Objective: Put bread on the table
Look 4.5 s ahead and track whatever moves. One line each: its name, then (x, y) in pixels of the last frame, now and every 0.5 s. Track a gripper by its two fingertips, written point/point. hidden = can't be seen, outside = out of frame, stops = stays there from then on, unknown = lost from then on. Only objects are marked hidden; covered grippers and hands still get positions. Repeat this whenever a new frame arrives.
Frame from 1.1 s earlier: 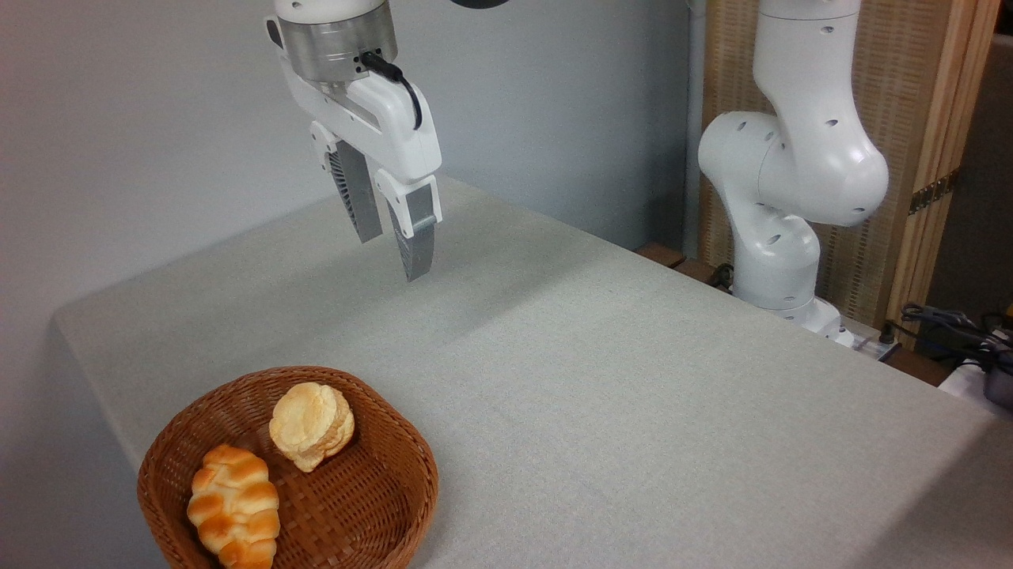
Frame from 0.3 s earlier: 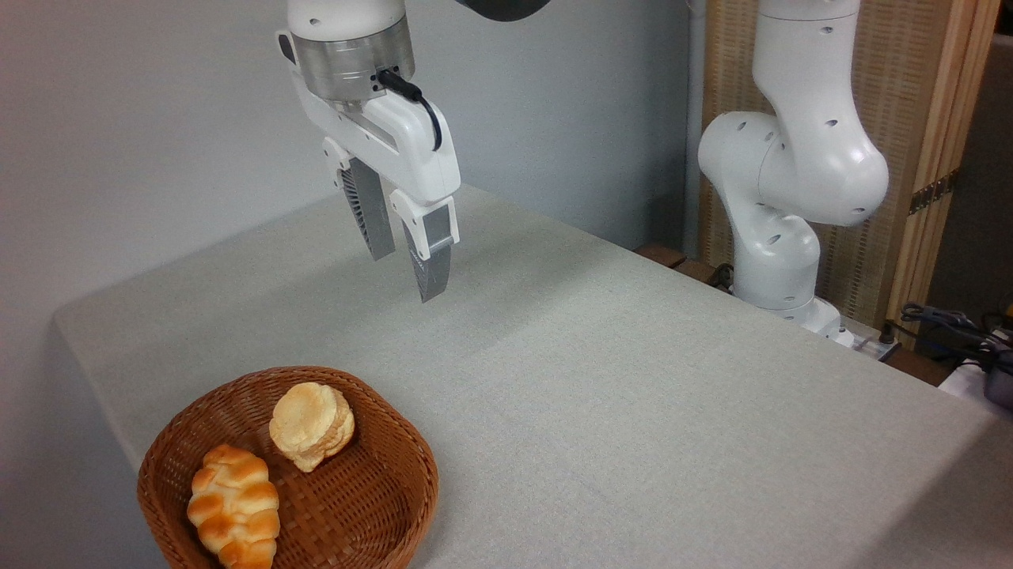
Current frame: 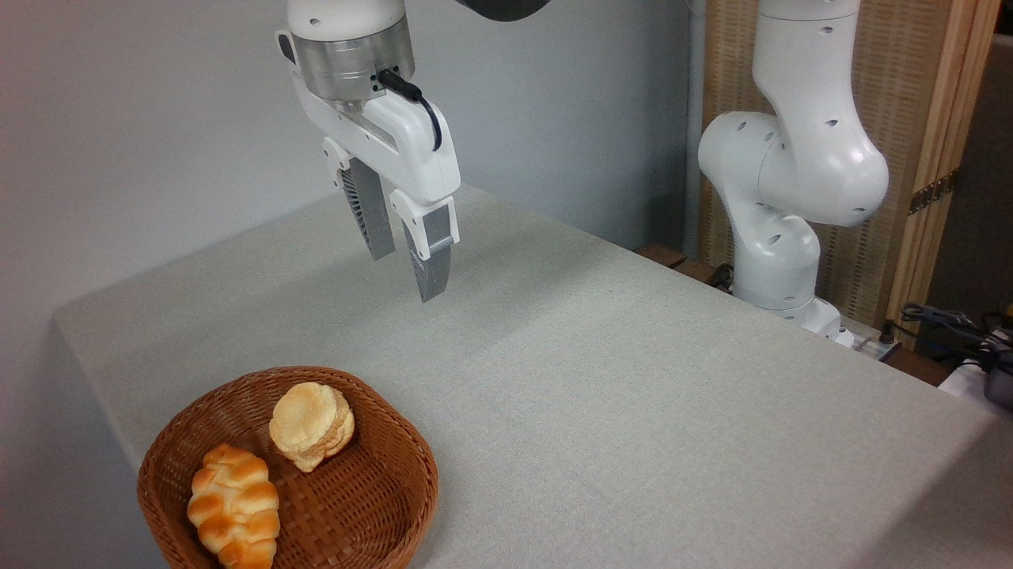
round pale bread: (312, 425) (312, 425) (312, 425) (312, 425) (312, 426) (315, 427) (316, 427) (306, 411) (328, 357) (396, 333)
robot gripper: (383, 254)/(434, 297) (383, 254)/(432, 296) (356, 273)/(404, 316) (306, 340)/(350, 387) (289, 383)/(336, 429) (296, 401)/(341, 446) (299, 407)/(339, 447) (292, 393)/(325, 423) (313, 335)/(345, 367) (379, 314)/(411, 342)

